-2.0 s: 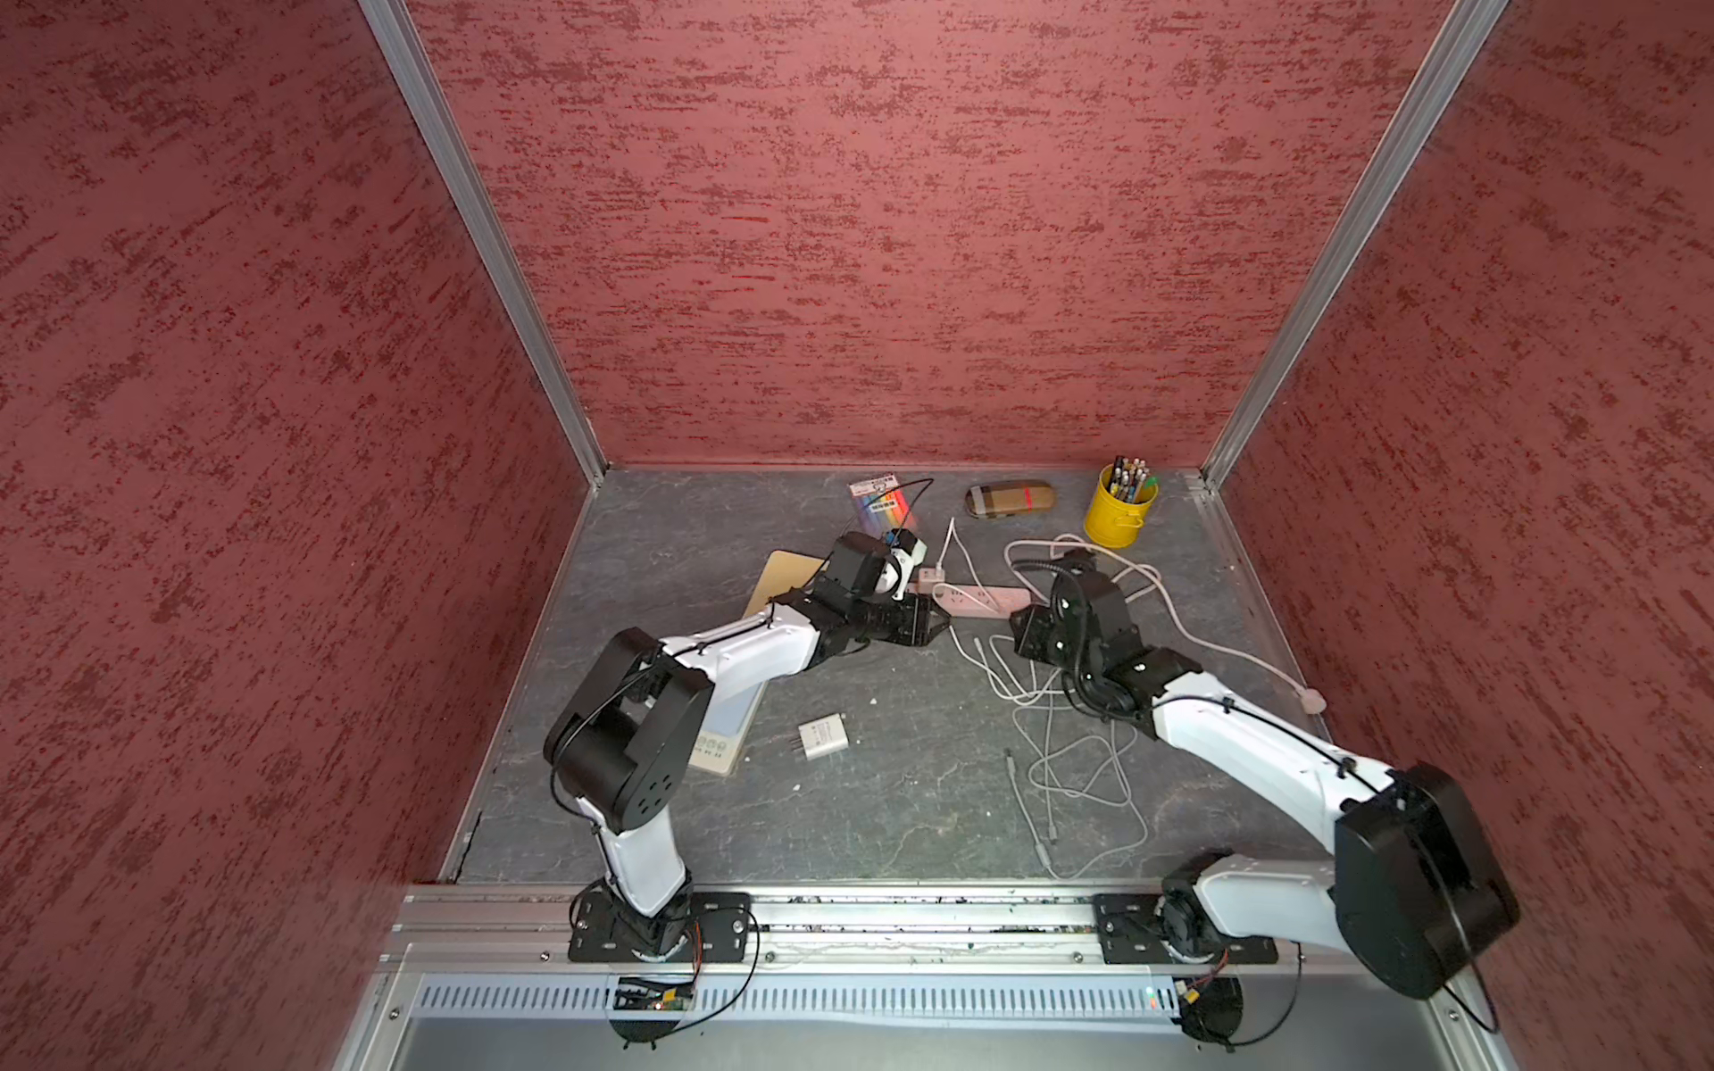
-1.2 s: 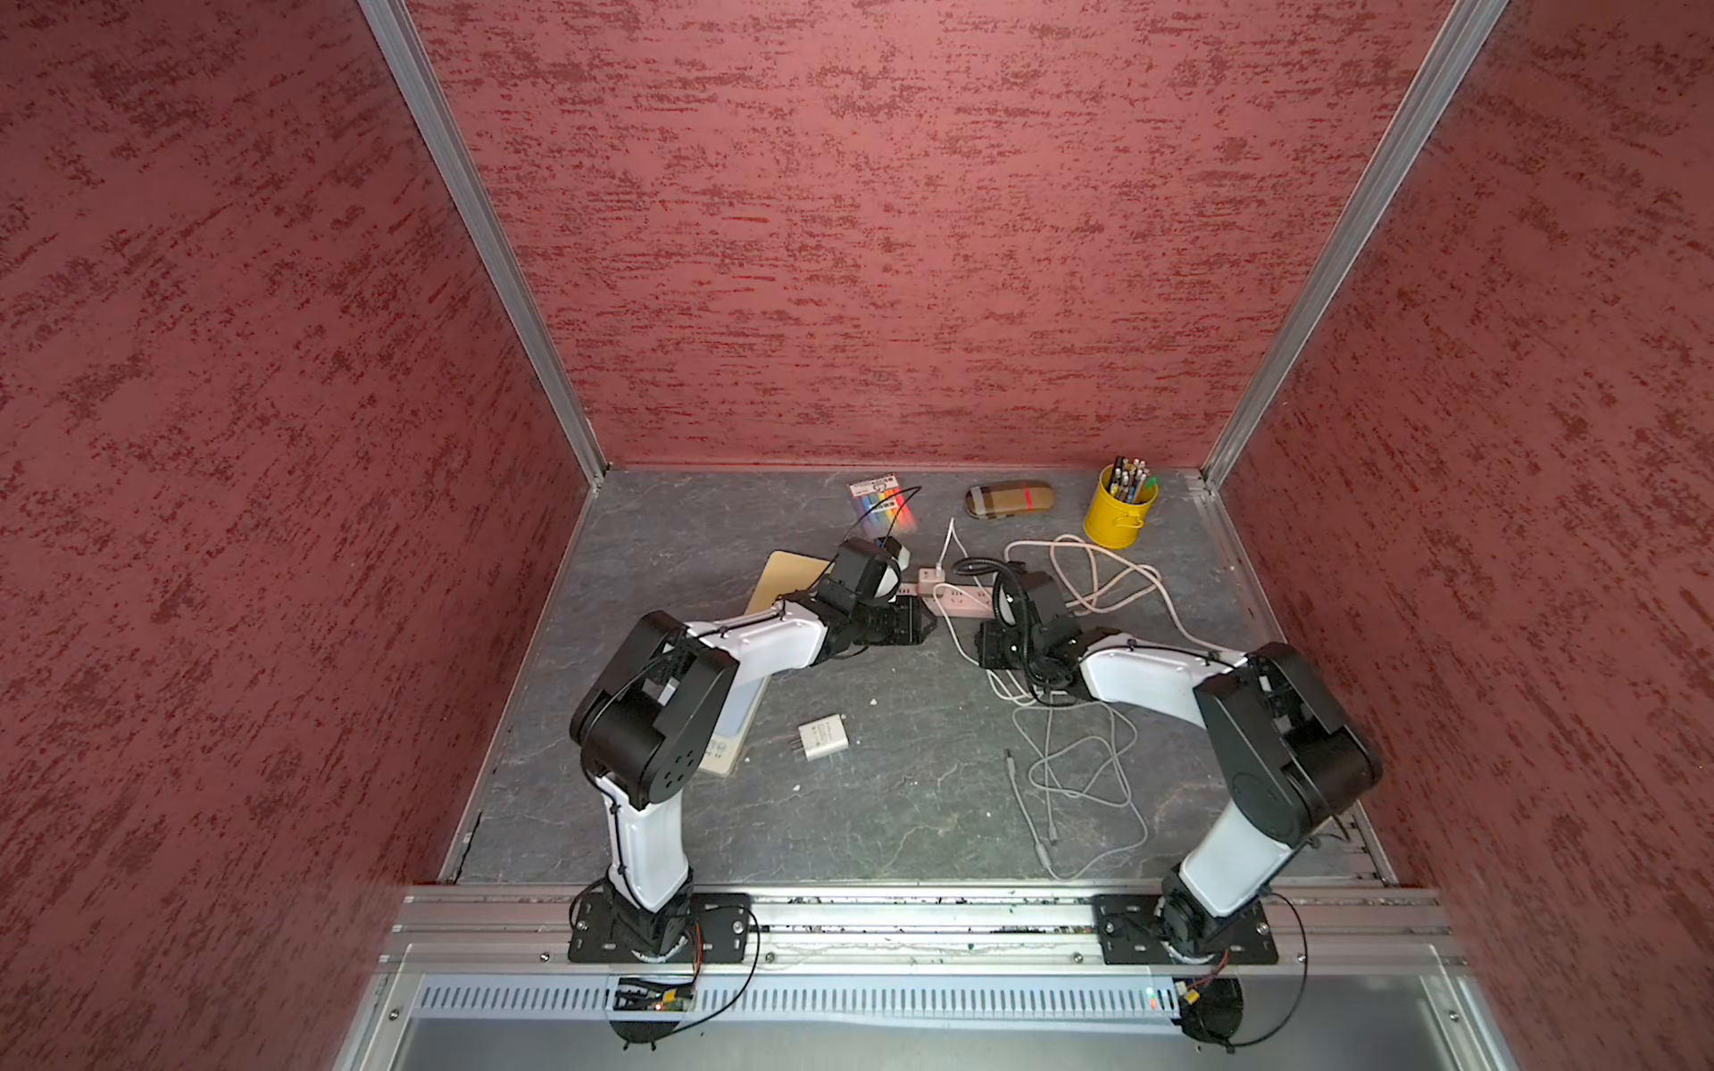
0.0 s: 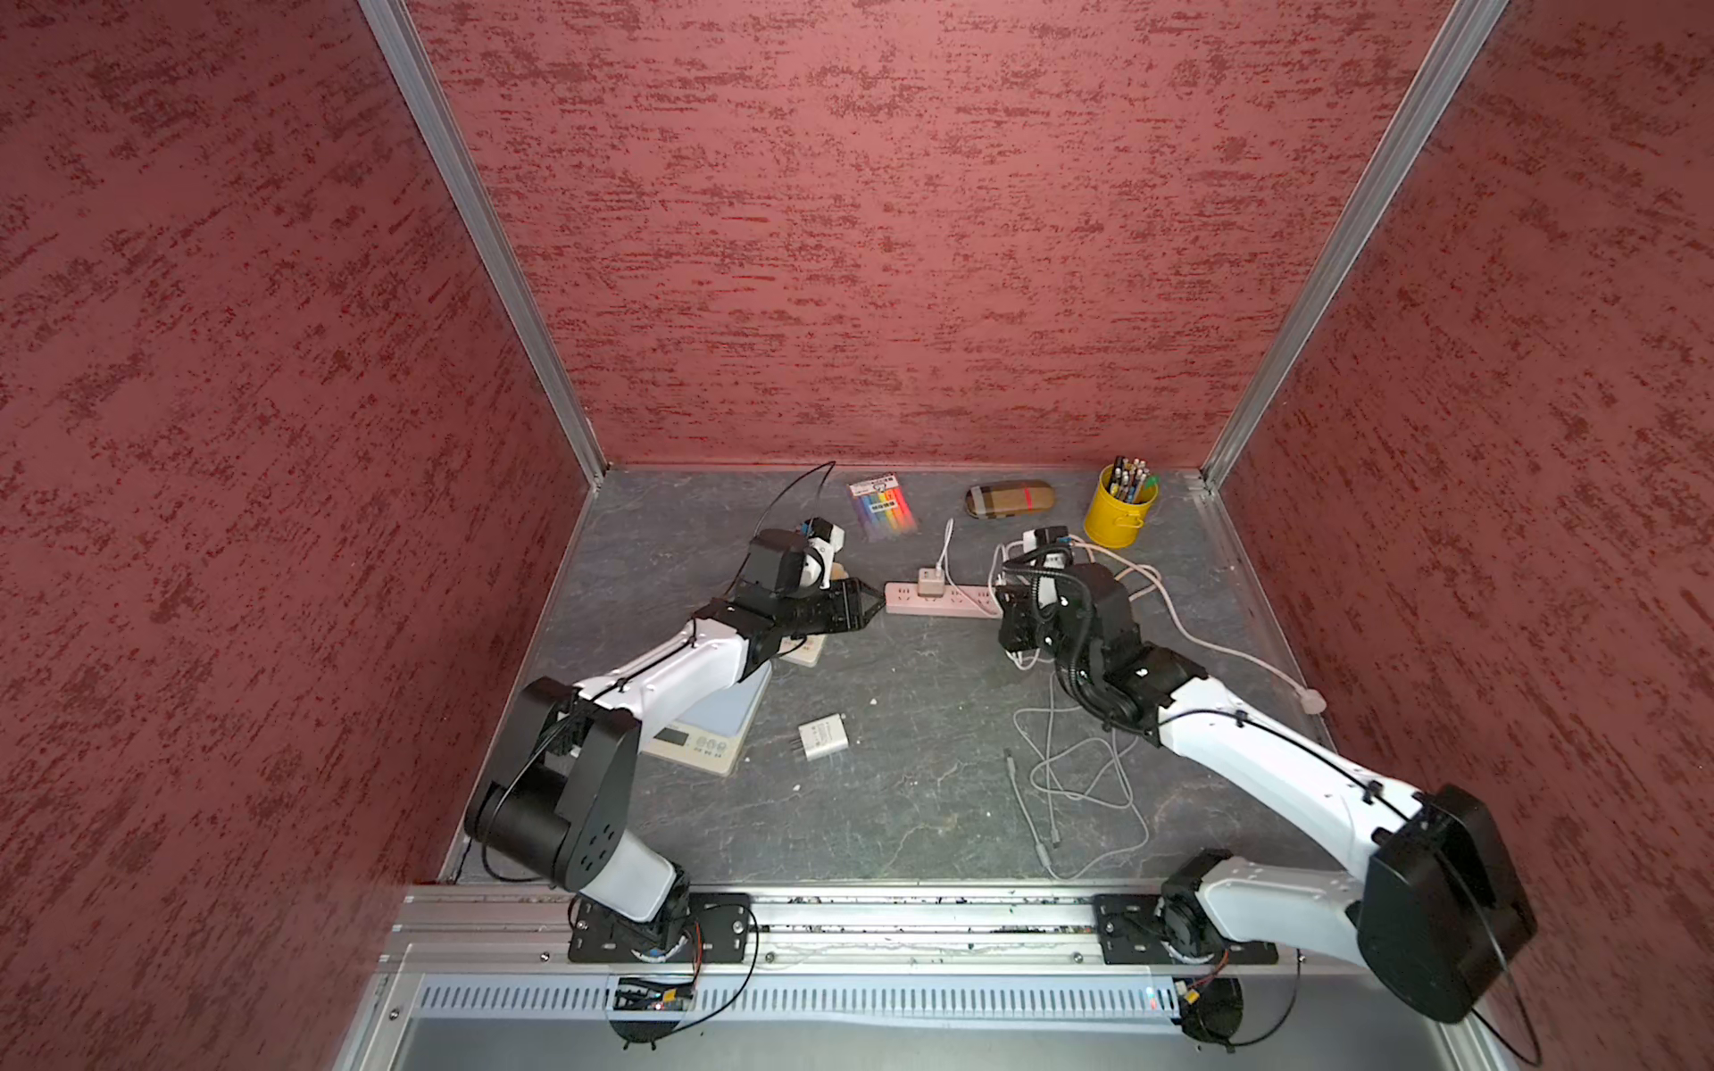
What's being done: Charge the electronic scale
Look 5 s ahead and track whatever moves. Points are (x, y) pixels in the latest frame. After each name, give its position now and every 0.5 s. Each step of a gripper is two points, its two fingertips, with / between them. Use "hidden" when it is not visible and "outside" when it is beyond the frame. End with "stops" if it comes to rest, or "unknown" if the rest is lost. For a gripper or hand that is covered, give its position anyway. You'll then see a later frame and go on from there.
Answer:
white charging cable: (1018, 619) (999, 669) (986, 682) (993, 642) (1034, 589) (999, 610) (934, 656) (921, 648) (916, 644) (900, 654) (900, 657)
robot's left gripper: (861, 602)/(884, 600) (901, 597)/(922, 599) (951, 638)/(966, 634) (921, 634)/(922, 634) (927, 627)/(928, 627) (904, 630)/(927, 631) (892, 616)/(909, 629) (936, 623)/(951, 635) (950, 619)/(950, 619) (924, 616)/(925, 617) (926, 617)/(926, 617)
robot's right gripper: (999, 591)/(1000, 591) (976, 655)/(977, 655) (956, 664)/(958, 664) (1006, 612)/(1007, 612) (1120, 555)/(1122, 555) (1001, 567)/(1002, 566) (963, 612)/(964, 612) (949, 599)/(950, 599) (947, 597)/(947, 597) (981, 582)/(1005, 584) (918, 610)/(936, 607)

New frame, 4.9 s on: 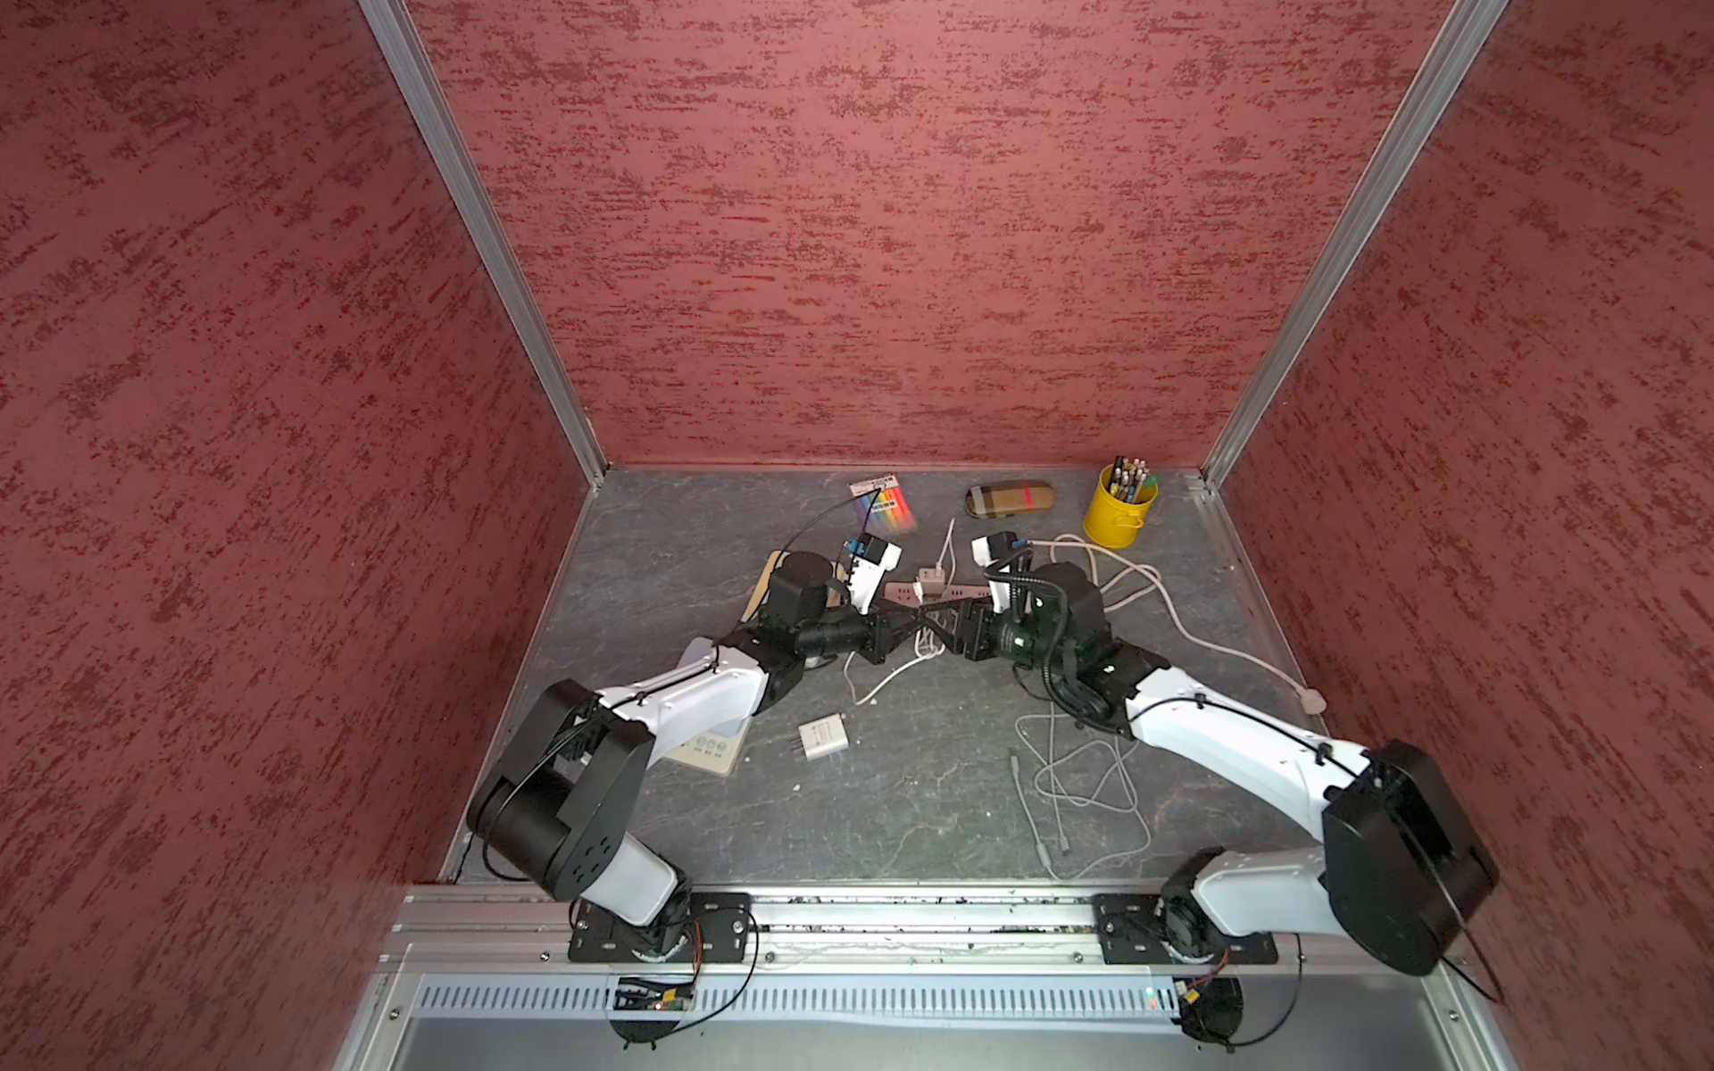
robot's left gripper: (926, 617)/(926, 617) (927, 621)/(928, 622) (906, 622)/(925, 637) (882, 596)/(888, 609) (901, 615)/(903, 622) (905, 624)/(905, 624) (887, 605)/(887, 605) (870, 615)/(870, 614) (873, 617)/(873, 617) (865, 616)/(869, 612) (752, 585)/(770, 571)
robot's right gripper: (920, 610)/(940, 607) (915, 604)/(925, 602) (910, 609)/(911, 609) (897, 639)/(898, 637) (893, 648)/(894, 647) (893, 646)/(894, 645) (916, 610)/(935, 591) (895, 629)/(917, 608) (876, 647)/(887, 632) (877, 641)/(877, 640) (858, 642)/(858, 641)

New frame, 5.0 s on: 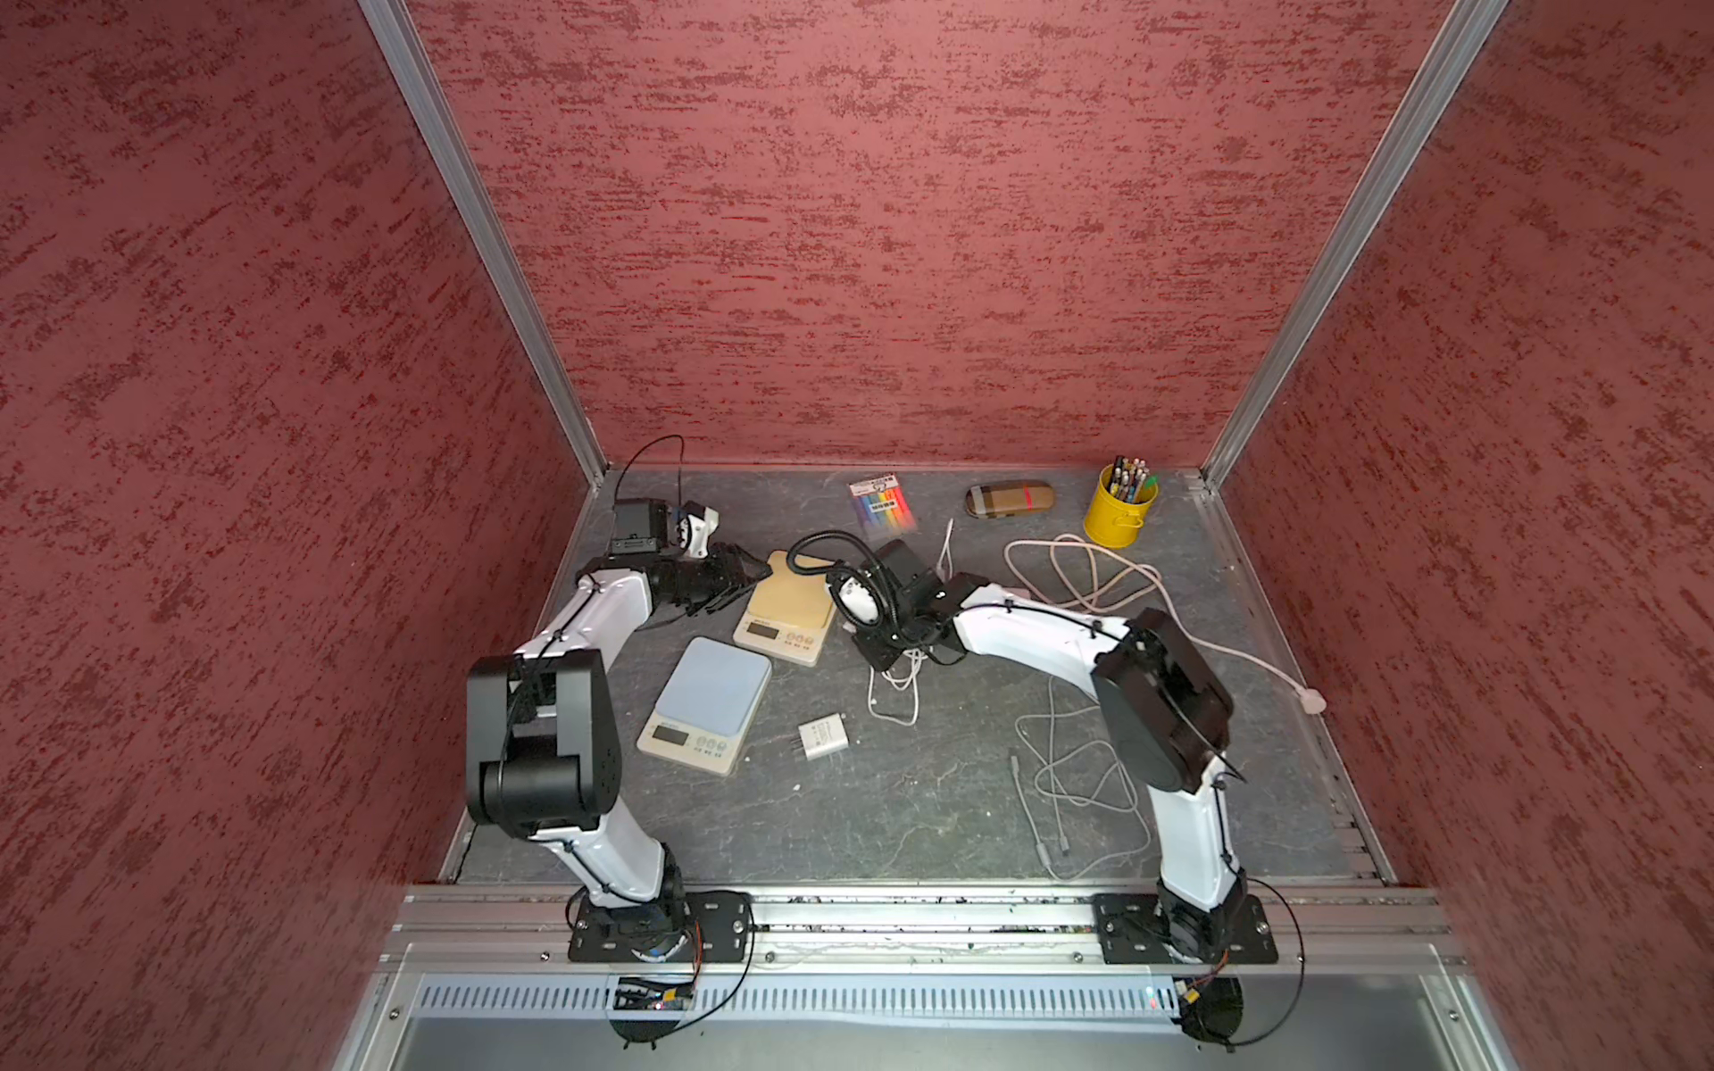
robot's left gripper: (752, 585)/(770, 571) (729, 588)/(749, 574) (730, 599)/(751, 587) (740, 613)/(761, 602) (752, 618)/(772, 608) (757, 623)/(776, 613) (758, 618)/(778, 607) (714, 595)/(735, 580) (731, 620)/(752, 607) (732, 617)/(753, 605) (801, 575)/(817, 567)
robot's right gripper: (858, 642)/(858, 641) (845, 669)/(846, 668) (837, 665)/(838, 665) (841, 663)/(841, 663) (841, 662)/(842, 661) (836, 662)/(836, 661) (827, 657)/(827, 656) (826, 657)/(827, 656) (827, 656)/(828, 655) (840, 664)/(841, 663) (847, 629)/(848, 628)

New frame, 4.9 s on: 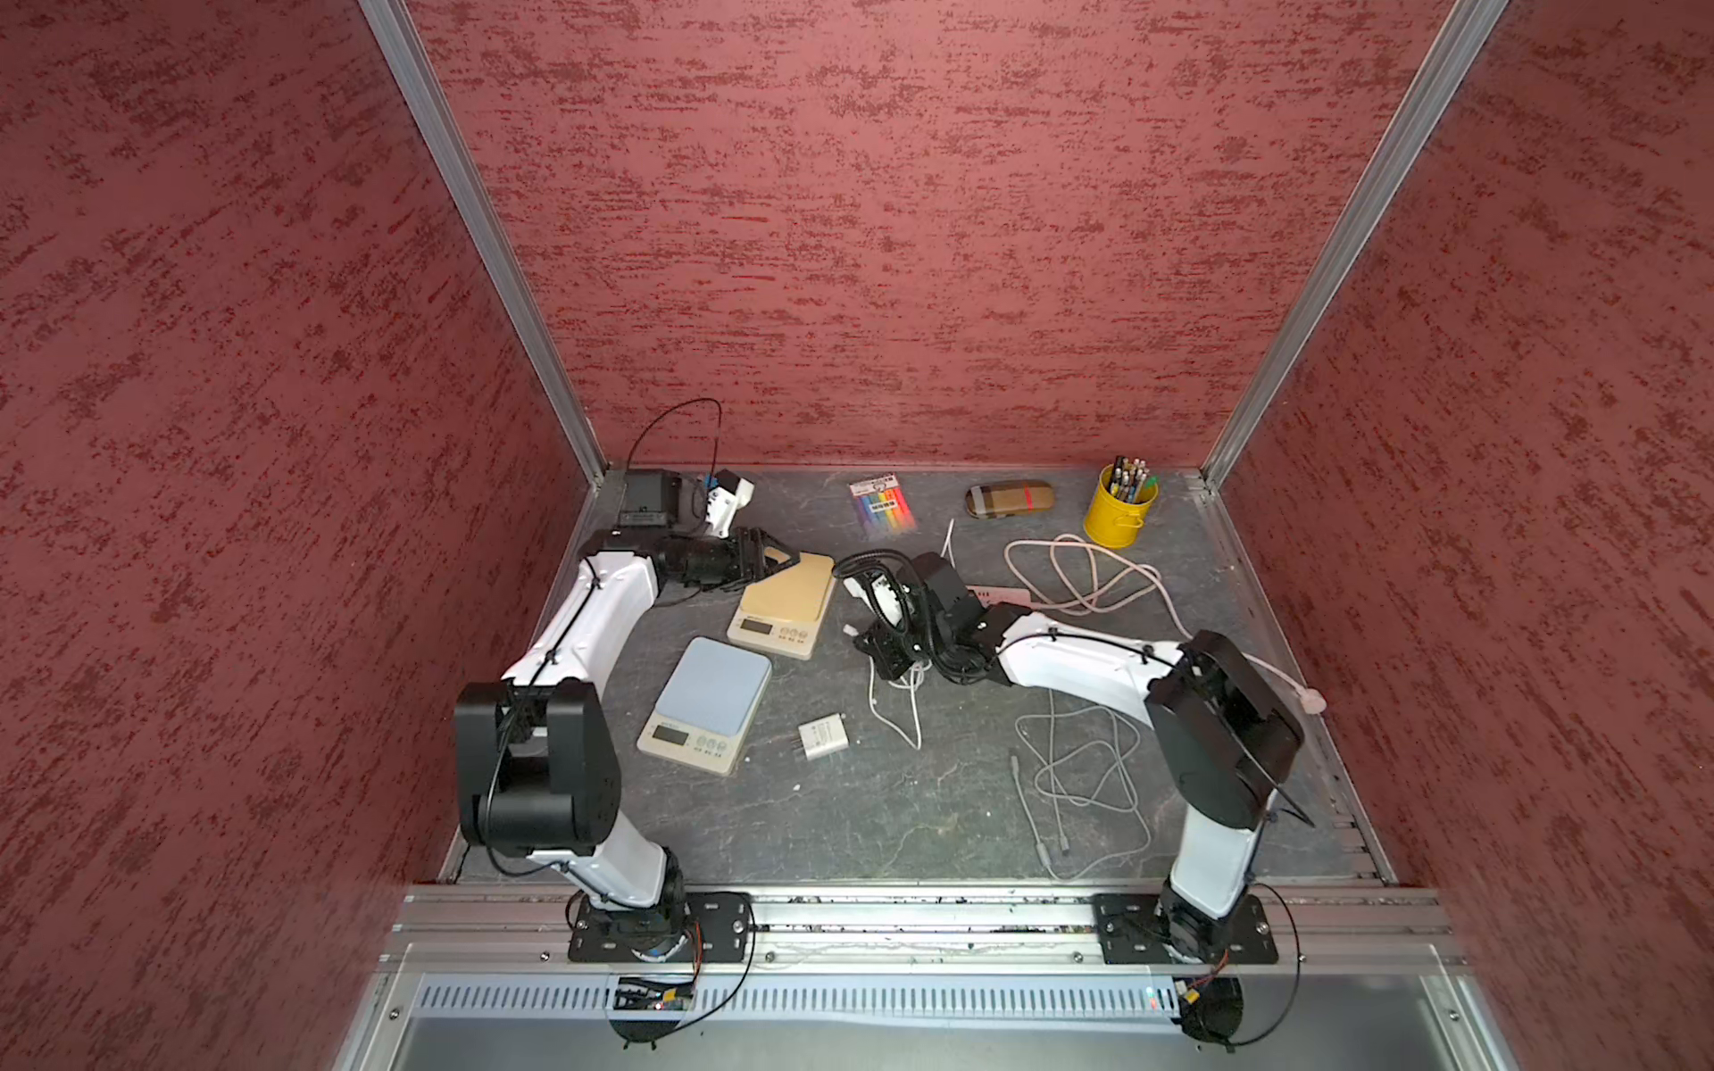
white charging cable: (895, 691) (885, 680) (875, 670) (868, 662) (869, 667) (870, 669) (870, 668) (886, 672) (889, 690) stops
robot's left gripper: (777, 565)/(796, 558) (837, 595)/(842, 589) (836, 591)/(837, 590) (829, 592)/(830, 590) (829, 590)/(830, 588) (829, 591)/(830, 590) (827, 592)/(828, 590) (743, 582)/(761, 567) (721, 603)/(745, 595) (721, 612)/(744, 605) (728, 623)/(750, 617)
robot's right gripper: (855, 644)/(856, 643) (833, 610)/(834, 610) (834, 610)/(846, 600) (831, 597)/(844, 582) (830, 608)/(832, 606) (827, 611)/(833, 602) (829, 606)/(830, 605) (830, 621)/(830, 621) (853, 651)/(853, 650) (837, 654)/(837, 653) (831, 651)/(831, 651)

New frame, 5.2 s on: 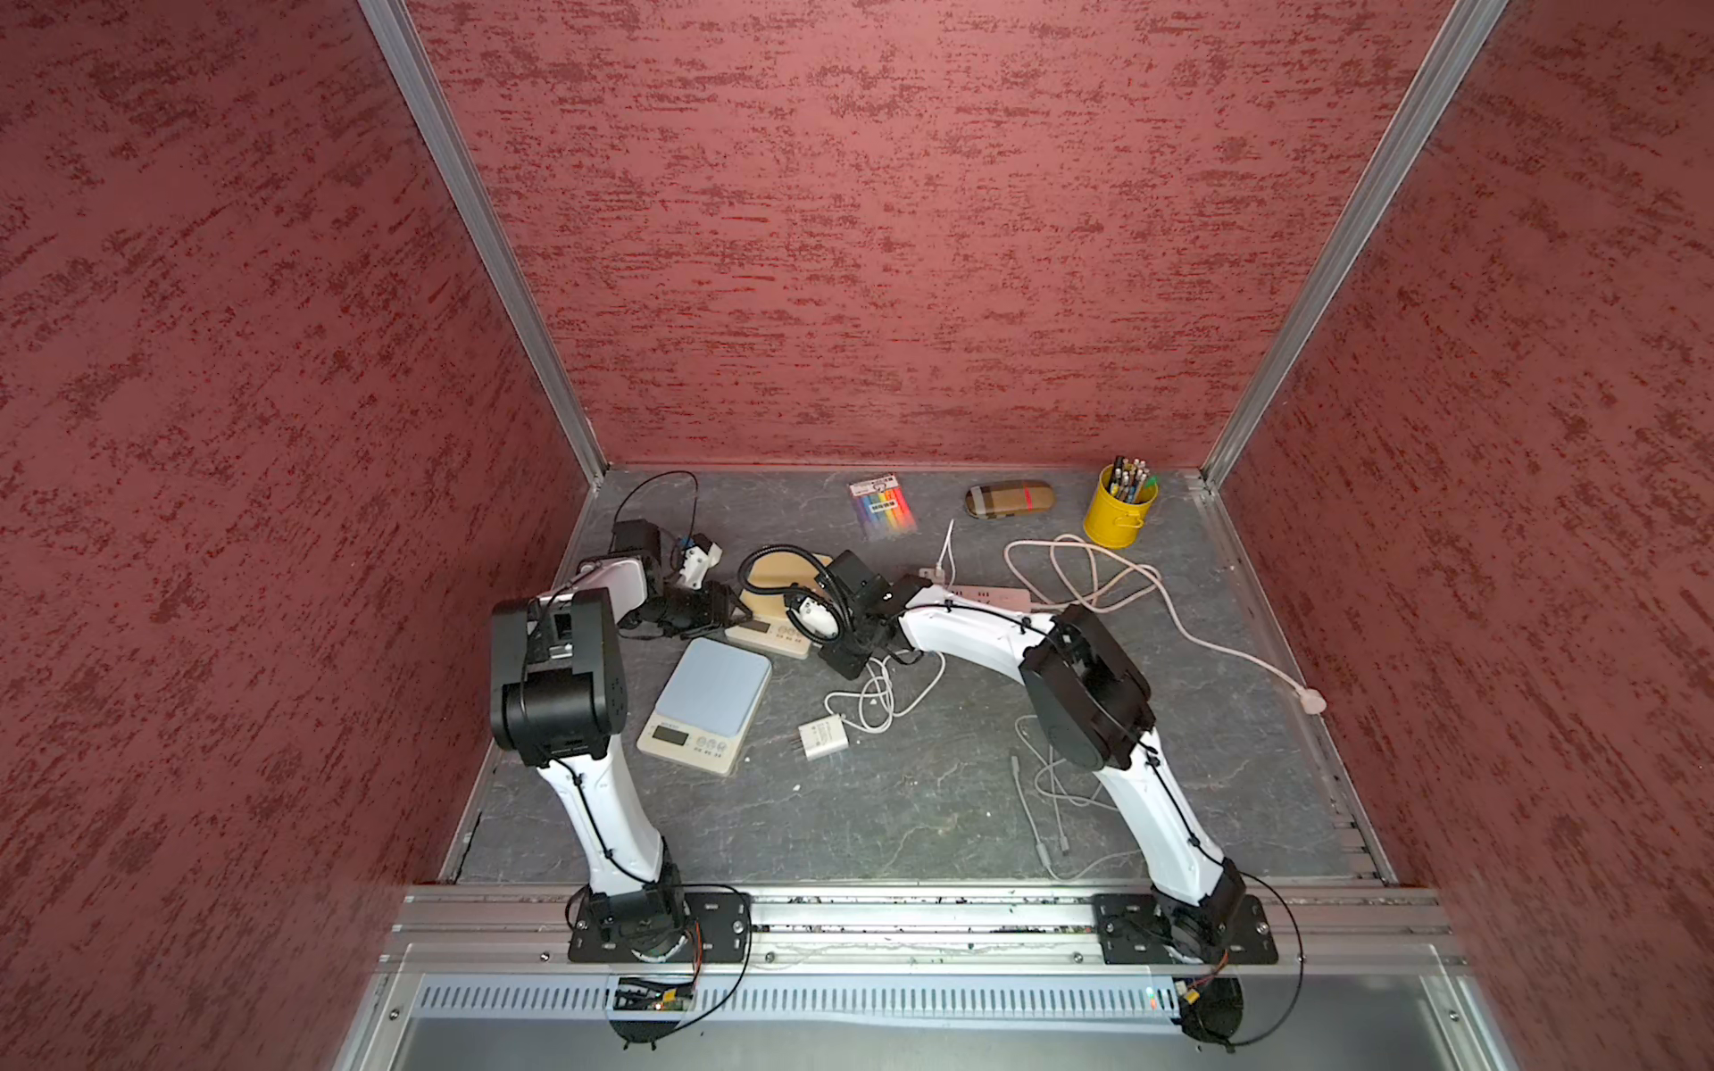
white charger block: (822, 736) (822, 736) (822, 736) (822, 736) (822, 736) (822, 736) (822, 736) (823, 736) (827, 736) (843, 719) (872, 680)
robot's left gripper: (729, 623)/(752, 617) (736, 621)/(758, 619) (749, 619)/(770, 620) (752, 619)/(773, 619) (752, 613)/(772, 614) (749, 610)/(775, 611) (756, 582)/(786, 588) (810, 676)/(830, 710) (813, 728)/(829, 763) (817, 730)/(828, 755) (874, 655)/(885, 685)
robot's right gripper: (830, 652)/(831, 651) (833, 653)/(833, 652) (841, 655)/(841, 655) (840, 655)/(841, 654) (837, 651)/(837, 650) (824, 646)/(835, 627) (817, 586)/(834, 560) (879, 618)/(902, 595) (937, 640)/(967, 627) (952, 625)/(978, 626) (882, 642)/(899, 642)

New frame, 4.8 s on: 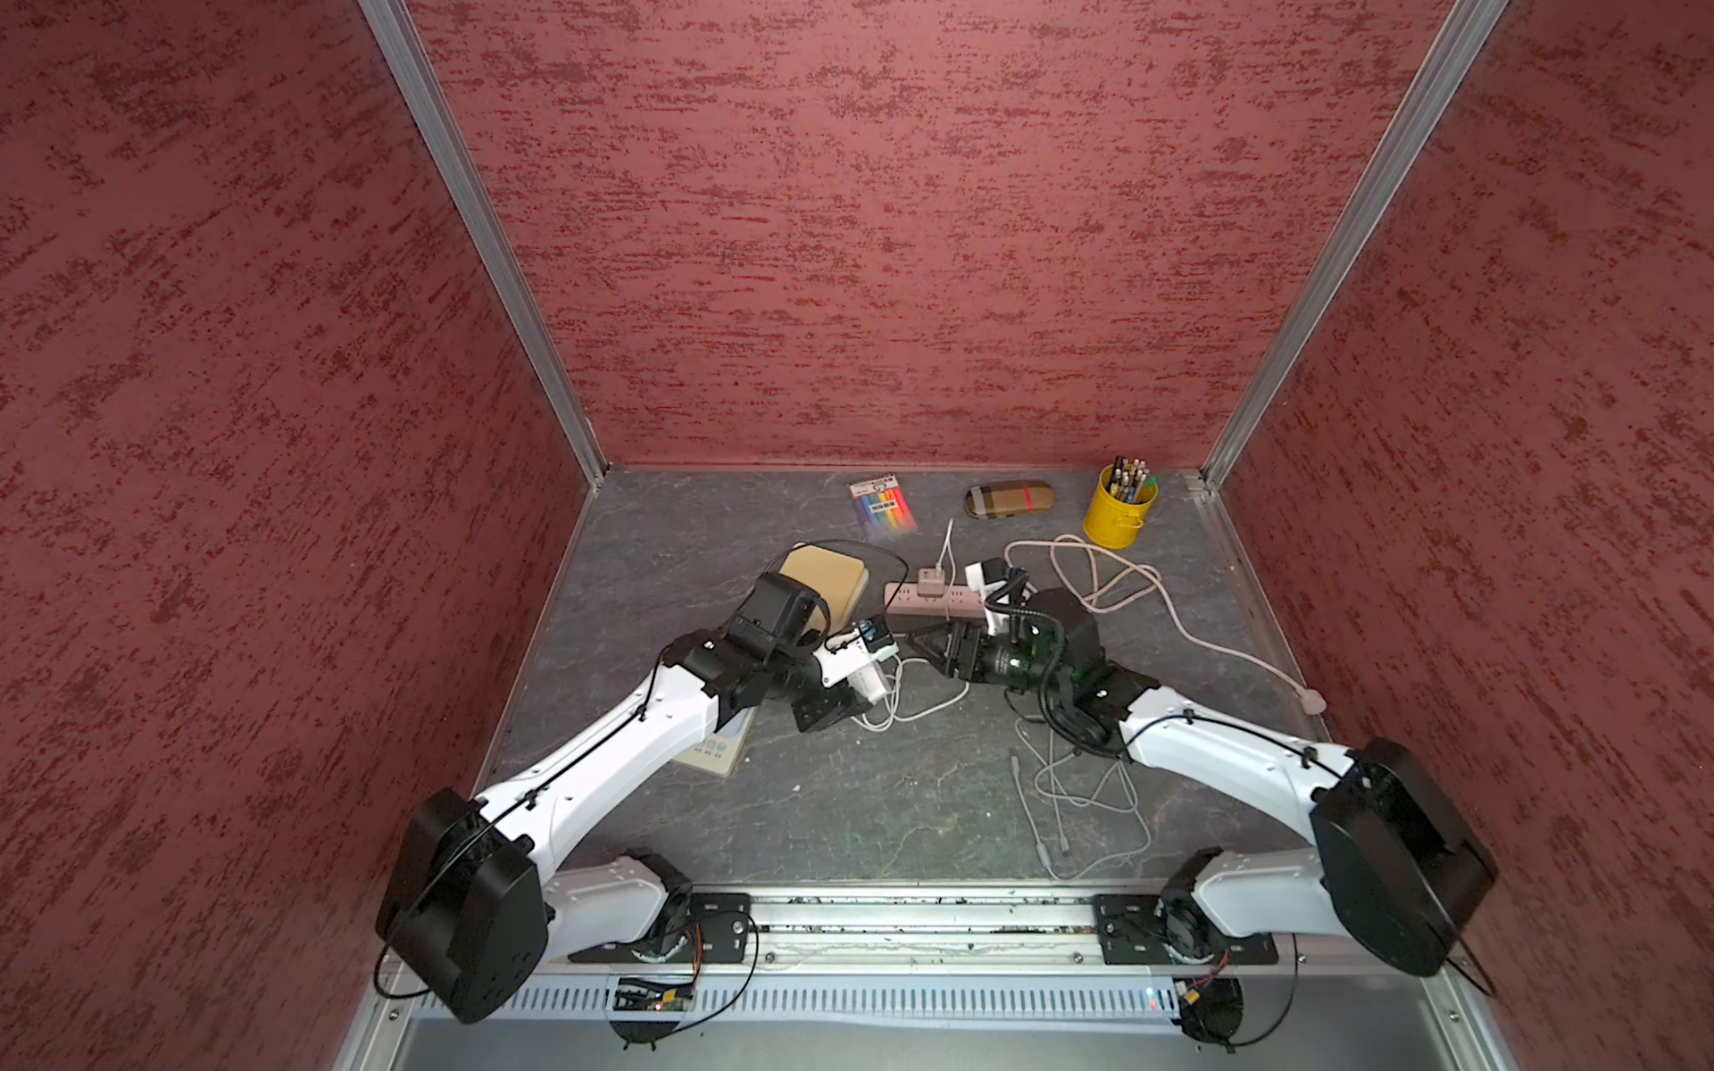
white charger block: (868, 685) (881, 668) (884, 659) (886, 651) hidden hidden hidden (986, 629) (991, 613) (983, 629) (981, 631)
pink power strip: (959, 600) (959, 600) (959, 600) (959, 600) (959, 600) (959, 600) (959, 614) (953, 637) stops
robot's left gripper: (855, 676)/(866, 705) (881, 649)/(892, 680) (880, 643)/(891, 674) (880, 627)/(894, 665) (892, 607)/(914, 640) (904, 617)/(925, 639) (907, 619)/(927, 640) (906, 622)/(926, 644) stops
robot's right gripper: (905, 638)/(923, 640) (878, 641)/(896, 641) (874, 644)/(889, 638) (881, 633)/(890, 627) (955, 601)/(962, 588) (1002, 540)/(1009, 529) (994, 569)/(1002, 560) (977, 616)/(985, 606) (980, 602)/(986, 591) (972, 621)/(976, 609) (969, 624)/(974, 612)

